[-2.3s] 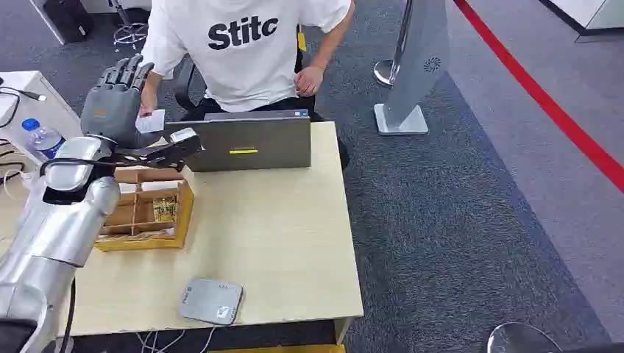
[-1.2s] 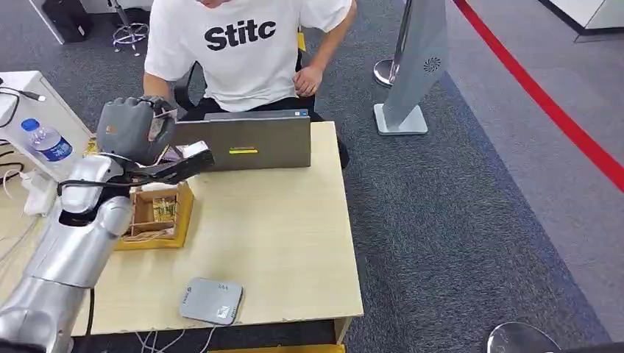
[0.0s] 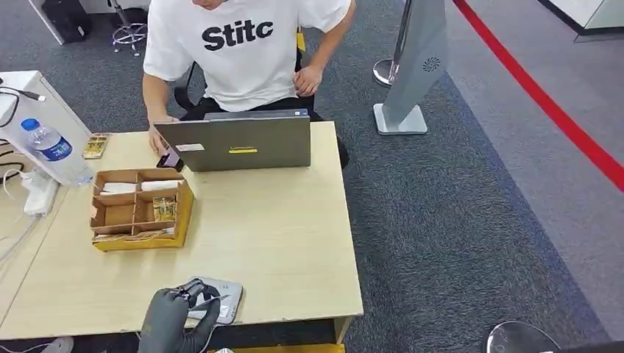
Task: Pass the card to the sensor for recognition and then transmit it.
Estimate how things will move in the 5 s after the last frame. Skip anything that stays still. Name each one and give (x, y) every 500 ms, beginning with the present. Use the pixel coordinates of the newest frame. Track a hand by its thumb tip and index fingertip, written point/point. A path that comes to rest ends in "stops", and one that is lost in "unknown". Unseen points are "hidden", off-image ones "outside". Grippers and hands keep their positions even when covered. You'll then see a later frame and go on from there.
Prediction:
white ID card: (210, 300) (207, 301) (206, 300) (185, 287) (136, 260) (85, 218) (40, 134) (62, 134) (104, 143) (129, 149) (132, 150)
left robot hand: (215, 300)/(212, 291) (214, 301)/(210, 292) (214, 300)/(211, 292) (193, 286)/(189, 278) (143, 258)/(139, 251) (92, 216)/(87, 209) (49, 136)/(43, 126) (61, 137)/(52, 121) (81, 163)/(57, 117) (96, 201)/(59, 137) (95, 257)/(77, 190)
human hand on the left: (166, 148)/(161, 155) (166, 147)/(162, 152) (167, 145)/(166, 151) (169, 143)/(170, 148) (169, 144)/(172, 148) (149, 141)/(148, 144) (67, 127)/(47, 122) (75, 135)/(63, 129) (119, 140)/(105, 142) (164, 146)/(162, 153) (165, 145)/(163, 152)

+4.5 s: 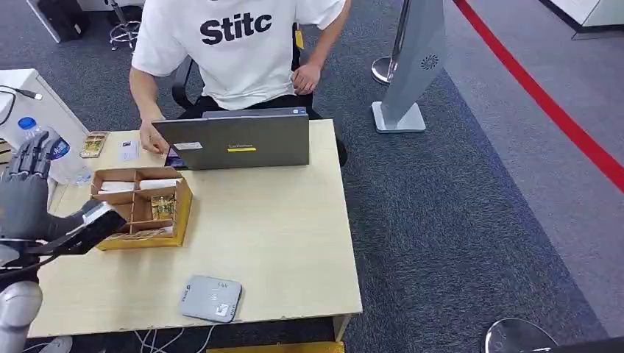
left robot hand: (96, 201)/(59, 137) (95, 257)/(77, 190) (109, 252)/(97, 188) (124, 247)/(117, 186) (138, 242)/(137, 184) (138, 248)/(140, 190) (138, 253)/(142, 196) (137, 255)/(141, 197) (139, 255)/(142, 200) (143, 253)/(144, 204) (144, 242)/(144, 219)
human hand on the left: (164, 146)/(162, 153) (165, 145)/(163, 152) (165, 143)/(164, 150) (166, 141)/(165, 148) (167, 139)/(167, 145) (169, 142)/(167, 150) (172, 145)/(168, 155) (175, 144)/(169, 153) (173, 143)/(166, 151) (158, 141)/(149, 149) (153, 142)/(145, 150)

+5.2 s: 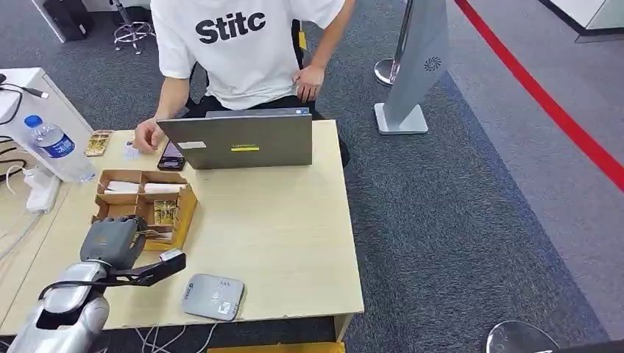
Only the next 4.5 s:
gold patterned card: (146, 233) (135, 209) (82, 140) (78, 136) (86, 132) (101, 119) (95, 146) stops
left robot hand: (143, 237)/(143, 227) (132, 214)/(131, 202) (77, 146)/(73, 134) (67, 142)/(63, 130) (76, 153)/(66, 127) (94, 173)/(71, 112) (103, 168)/(43, 104) (81, 229)/(0, 256) outside outside
human hand on the left: (155, 143)/(149, 151) (154, 141)/(149, 149) (97, 108)/(88, 103) (77, 132)/(71, 140) (84, 127)/(79, 136) (101, 114)/(97, 121) (95, 141)/(86, 144) (98, 149)/(88, 153) (145, 161)/(123, 169) (142, 150)/(131, 159)

